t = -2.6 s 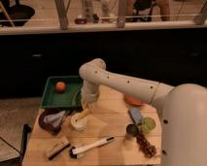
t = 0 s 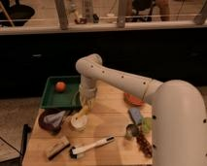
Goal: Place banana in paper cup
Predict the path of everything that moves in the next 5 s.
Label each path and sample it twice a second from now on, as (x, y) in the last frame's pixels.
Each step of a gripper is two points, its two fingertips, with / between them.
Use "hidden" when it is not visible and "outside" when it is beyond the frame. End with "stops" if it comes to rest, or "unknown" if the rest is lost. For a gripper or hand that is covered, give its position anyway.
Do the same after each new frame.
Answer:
yellow banana: (82, 113) (82, 112) (82, 112) (82, 112) (82, 112) (81, 112) (79, 114) (77, 115) (77, 116) (77, 118) (77, 118)
robot's right gripper: (87, 110)/(86, 109) (87, 110)/(85, 109) (87, 109)/(85, 109) (87, 109)/(85, 109) (87, 109)/(85, 109) (86, 109)/(85, 109) (84, 111)/(82, 111) (81, 114)/(80, 114) (80, 116)/(78, 116) (86, 119)/(72, 116) (90, 119)/(68, 115)

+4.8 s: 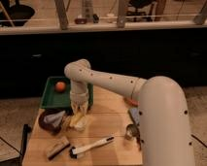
robot's right gripper: (90, 119)/(69, 115) (90, 119)/(68, 115) (91, 120)/(69, 115) (92, 118)/(70, 114) (93, 116)/(71, 112) stops

